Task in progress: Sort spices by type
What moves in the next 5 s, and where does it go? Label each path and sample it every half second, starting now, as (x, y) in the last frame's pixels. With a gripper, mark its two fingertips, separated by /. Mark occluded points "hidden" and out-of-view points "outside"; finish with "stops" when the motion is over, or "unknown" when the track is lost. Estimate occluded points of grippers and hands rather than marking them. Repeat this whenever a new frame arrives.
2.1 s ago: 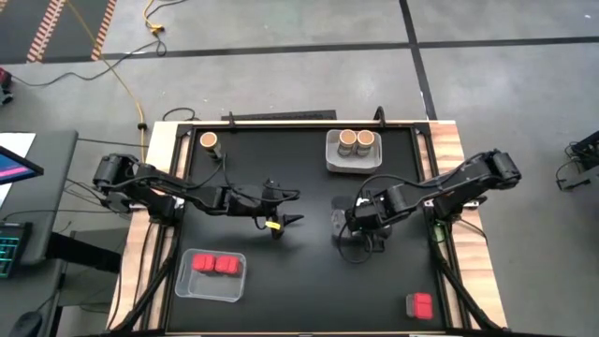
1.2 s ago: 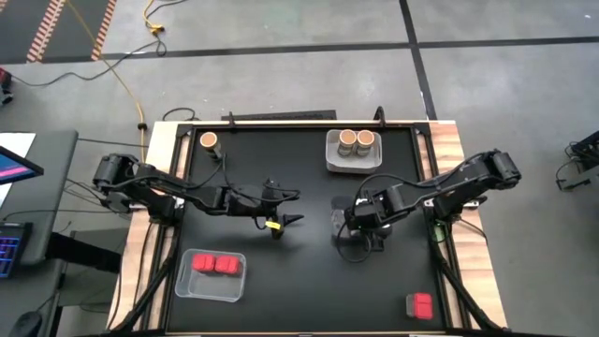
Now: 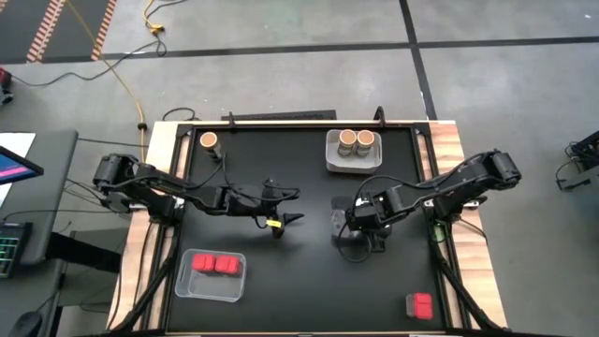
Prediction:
robot's left gripper: (301, 198)/(305, 215) (301, 199)/(305, 215) (301, 199)/(305, 215) (301, 199)/(305, 215) (301, 199)/(305, 215) (301, 199)/(305, 215) (301, 199)/(305, 215) (301, 172)/(310, 185) (298, 149)/(308, 165) (281, 148)/(296, 164) (251, 119)/(260, 138)
robot's right gripper: (363, 236)/(363, 222) (365, 236)/(364, 221) (365, 236)/(364, 221) (365, 237)/(364, 220) (366, 236)/(365, 218) (374, 228)/(374, 210) (388, 217)/(394, 200) (402, 210)/(408, 195) (401, 209)/(409, 195) (398, 200)/(410, 191) (397, 193)/(410, 185)

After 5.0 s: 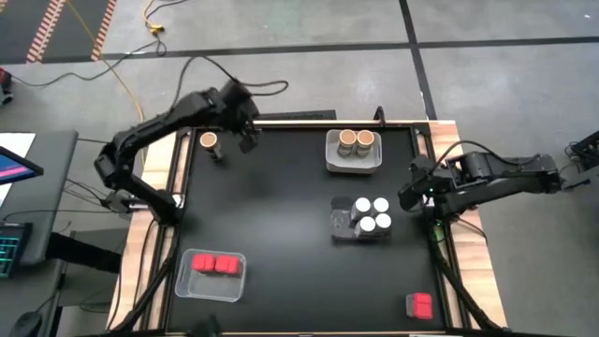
spice jar with tan lid: (212, 146) (212, 146) (212, 146) (212, 146) (209, 147) (208, 148) (228, 153) (248, 157) (276, 173) (289, 184) (289, 188)
robot's left gripper: (251, 119)/(260, 138) (228, 117)/(228, 137) (219, 126)/(218, 144) (216, 130)/(210, 147) (214, 137)/(205, 152) (211, 139)/(204, 152) (218, 148)/(214, 160) (245, 149)/(247, 163) (271, 170)/(275, 184) (284, 182)/(291, 194) (280, 188)/(288, 200)

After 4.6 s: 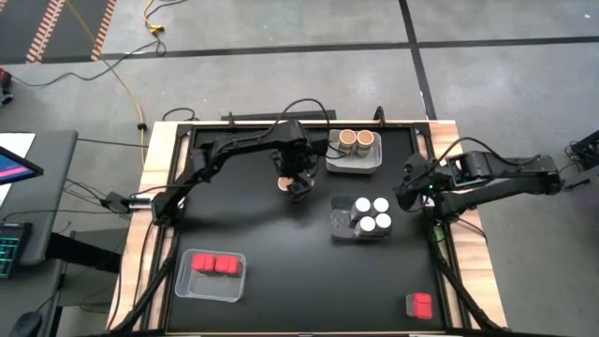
spice jar with tan lid: (291, 185) (289, 188) (286, 191) (277, 192) (267, 193) stops
robot's left gripper: (284, 182)/(291, 195) (279, 189)/(287, 201) (278, 189)/(287, 201) (273, 186)/(281, 199) (256, 187)/(265, 199) (254, 190)/(264, 202) (257, 189)/(268, 201) (257, 184)/(269, 199) (270, 164)/(285, 180) (263, 192)/(278, 203) (248, 189)/(261, 202)
robot's right gripper: (391, 190)/(403, 180) (392, 191)/(402, 179) (392, 191)/(402, 179) (392, 191)/(402, 179) (392, 191)/(402, 180) (390, 191)/(401, 179) (390, 191)/(401, 179) (390, 191)/(400, 179) (389, 191)/(398, 178) (368, 194)/(371, 177) (318, 188)/(318, 169)

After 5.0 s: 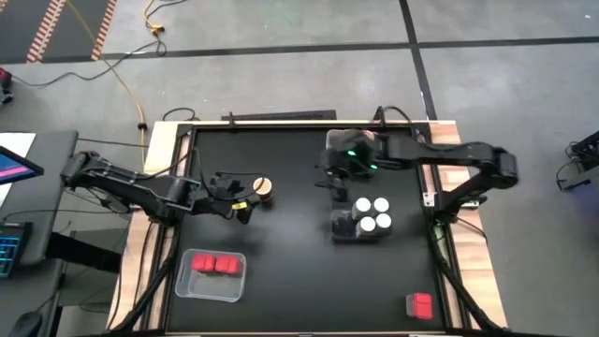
spice jar with tan lid: (264, 191) (264, 191) (264, 191) (265, 192) (266, 195) (267, 198) (268, 198) (268, 198) (268, 198) (270, 197) (277, 197)
robot's left gripper: (248, 189)/(261, 202) (241, 192)/(254, 208) (256, 193)/(265, 210) (259, 185)/(266, 203) (270, 187)/(273, 206) (271, 188)/(274, 207) (255, 194)/(262, 209) (257, 194)/(264, 209) (258, 196)/(261, 210) (265, 204)/(266, 213) (274, 198)/(275, 207)
robot's right gripper: (318, 188)/(318, 169) (299, 188)/(300, 171) (300, 188)/(301, 171) (301, 189)/(302, 171) (301, 189)/(302, 171) (302, 189)/(302, 171) (302, 185)/(303, 167) stops

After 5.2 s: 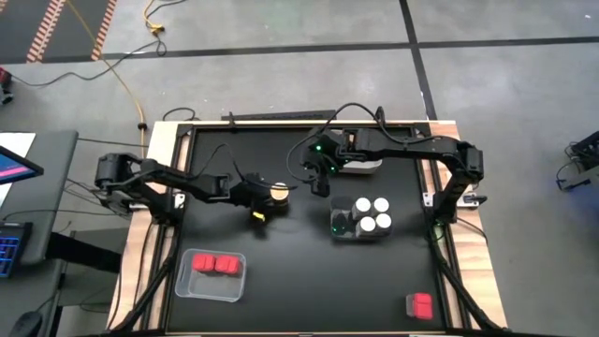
robot's left gripper: (275, 197)/(276, 207) (263, 194)/(265, 203) (250, 192)/(253, 201) (247, 192)/(250, 201) stops
robot's right gripper: (302, 183)/(304, 166) (302, 185)/(305, 169) (294, 183)/(299, 164) (287, 194)/(290, 173) (274, 207)/(276, 184) (277, 200)/(281, 179) (274, 200)/(279, 179) (275, 202)/(280, 181) (280, 208)/(284, 187) stops

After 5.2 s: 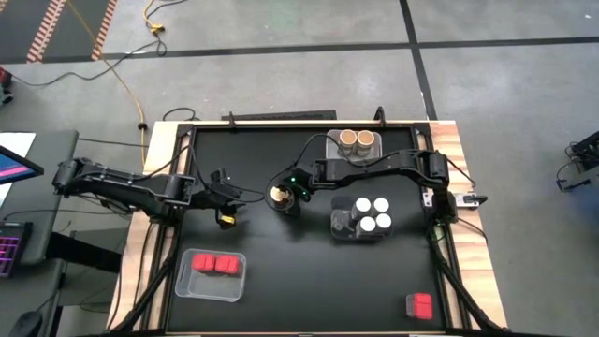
spice jar with tan lid: (282, 198) (310, 182) (338, 166) (361, 154) (362, 154) (362, 153) (361, 152) stops
robot's right gripper: (277, 205)/(280, 188) (286, 195)/(289, 178) (325, 166)/(329, 149) (357, 159)/(362, 143) stops

